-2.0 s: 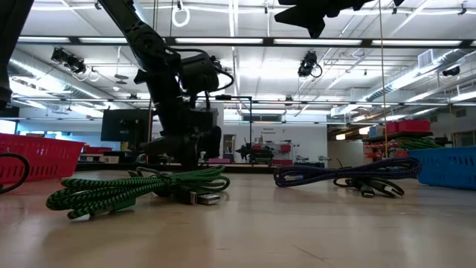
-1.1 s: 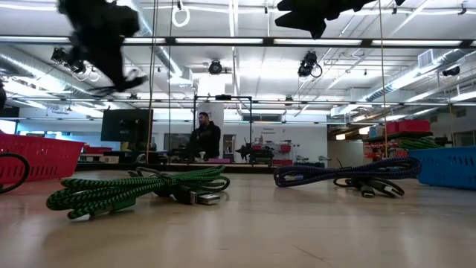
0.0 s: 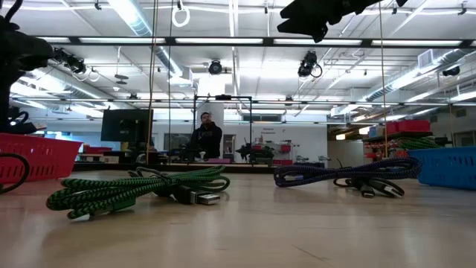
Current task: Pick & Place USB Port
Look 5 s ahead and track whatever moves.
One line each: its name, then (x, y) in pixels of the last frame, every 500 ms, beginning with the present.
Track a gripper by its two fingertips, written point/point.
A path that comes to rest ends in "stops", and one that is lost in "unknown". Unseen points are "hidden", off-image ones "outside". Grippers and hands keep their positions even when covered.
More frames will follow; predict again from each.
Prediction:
black cable bundle: (9, 125) (16, 132) (21, 136) stops
blue braided cable: (347, 172) (347, 172) (347, 172) (347, 172) (347, 172) (347, 172) (345, 169) (368, 117) (410, 71) (439, 85) (446, 103)
robot's left gripper: outside (12, 129)/(32, 126) outside (152, 11)/outside (158, 13)/(161, 1) stops
robot's right gripper: (282, 16)/(279, 29) (282, 16)/(279, 29) (335, 13)/(322, 39) (349, 109)/(342, 120) (346, 156)/(343, 157) (337, 169)/(335, 168) (337, 185)/(336, 185) (331, 112)/(331, 113) (400, 70)/(401, 70) (429, 93)/(430, 93) (443, 115)/(444, 115)

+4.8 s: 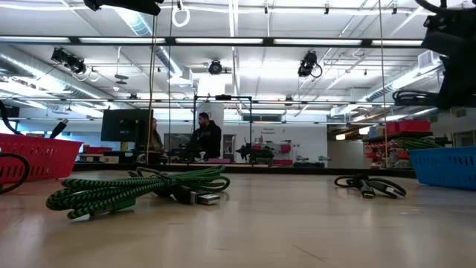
blue braided cable: (445, 99) (448, 110) (448, 124) (448, 139) stops
short black USB-C cable: (370, 186) (370, 186) (370, 186) (370, 186) (370, 186) (370, 186) (370, 186) (370, 186) (365, 186) (333, 130) (287, 45)
robot's left gripper: (159, 10)/outside (159, 10)/outside (159, 10)/outside (159, 10)/outside (159, 10)/outside (162, 11)/outside (162, 12)/outside (162, 12)/outside (162, 12)/outside (166, 11)/outside outside
robot's right gripper: (438, 107)/(439, 107) (444, 118)/(445, 118) (460, 132)/(462, 131) (453, 132)/(466, 129) (433, 110)/(443, 110) (356, 46)/(356, 59) (363, 134)/(367, 138) (363, 168)/(369, 170) (360, 195)/(367, 194) (347, 153)/(347, 153) outside

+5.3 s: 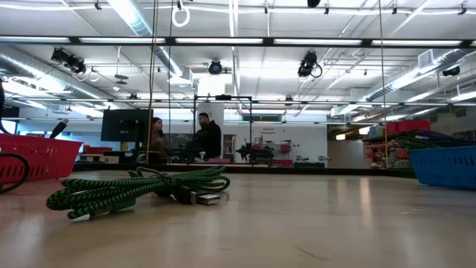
short black USB-C cable: hidden hidden hidden hidden hidden (131, 49) (33, 76) (9, 85) (1, 104) hidden hidden
robot's left gripper: outside outside outside outside outside (146, 50)/(147, 49) (58, 79)/(60, 79) (21, 90)/(24, 90) (4, 110)/(6, 111) (16, 110)/(33, 115) (74, 58)/(60, 36)
robot's right gripper: outside outside outside outside outside (280, 8)/(282, 16) (283, 16)/(284, 23) stops

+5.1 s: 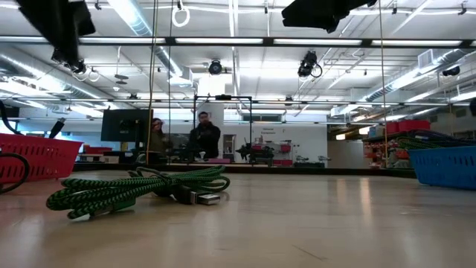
red braided cable: hidden hidden hidden hidden (11, 141) (137, 32) (213, 1) (261, 1) (260, 1) (257, 2) (273, 9)
robot's left gripper: (69, 57)/(50, 32) outside outside outside outside (163, 14)/(163, 14) outside outside outside outside (255, 6)/(256, 5)
robot's right gripper: (283, 16)/(284, 24) (282, 15)/(284, 24) (282, 15)/(284, 24) (282, 15)/(284, 24) (282, 15)/(284, 24) (284, 14)/(284, 24) outside outside outside outside outside

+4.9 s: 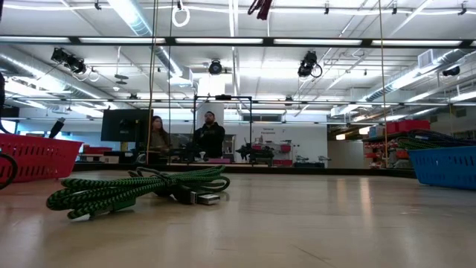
red braided cable: (261, 3) (321, 31) (375, 52) (430, 73) (453, 86) (456, 93) (449, 121) (443, 138) stops
robot's left gripper: outside (232, 17)/(233, 17) (207, 32)/(207, 32) (207, 32)/(207, 32) (205, 30)/(206, 30) (205, 30)/(205, 30) (204, 30)/(205, 30) (204, 31)/(204, 30) (193, 63)/(194, 60) (195, 122)/(203, 117) (203, 132)/(219, 125)
robot's right gripper: outside (315, 30)/(314, 30) (390, 69)/(390, 69) (438, 88)/(438, 89) (461, 109)/(461, 109) (464, 111)/(465, 112) (462, 112)/(467, 114) (419, 97)/(422, 100) (353, 18)/(351, 26) (351, 24)/(349, 30) (353, 27)/(351, 33)

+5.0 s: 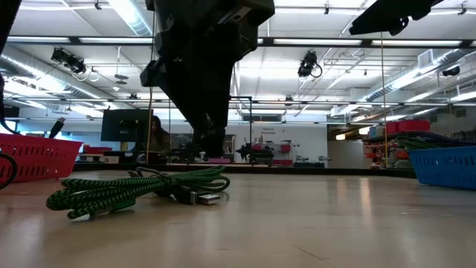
green braided cable: (137, 191) (137, 191) (138, 187) (164, 164) (226, 84) (273, 10) (292, 4) (308, 0) (314, 0) (320, 1) (381, 28)
black USB-A cable: (177, 188) (177, 188) (176, 188) (181, 188) (191, 188) stops
robot's left gripper: (203, 132)/(219, 125) (187, 160)/(203, 157) (187, 190)/(202, 192) (215, 192)/(217, 192) (261, 81)/(263, 80) outside outside outside outside outside outside
robot's right gripper: (353, 27)/(351, 33) (353, 27)/(351, 33) (353, 27)/(351, 32) (354, 29)/(351, 34) (354, 33)/(351, 38) (343, 2)/(339, 9) outside outside outside outside (372, 34)/(372, 35)

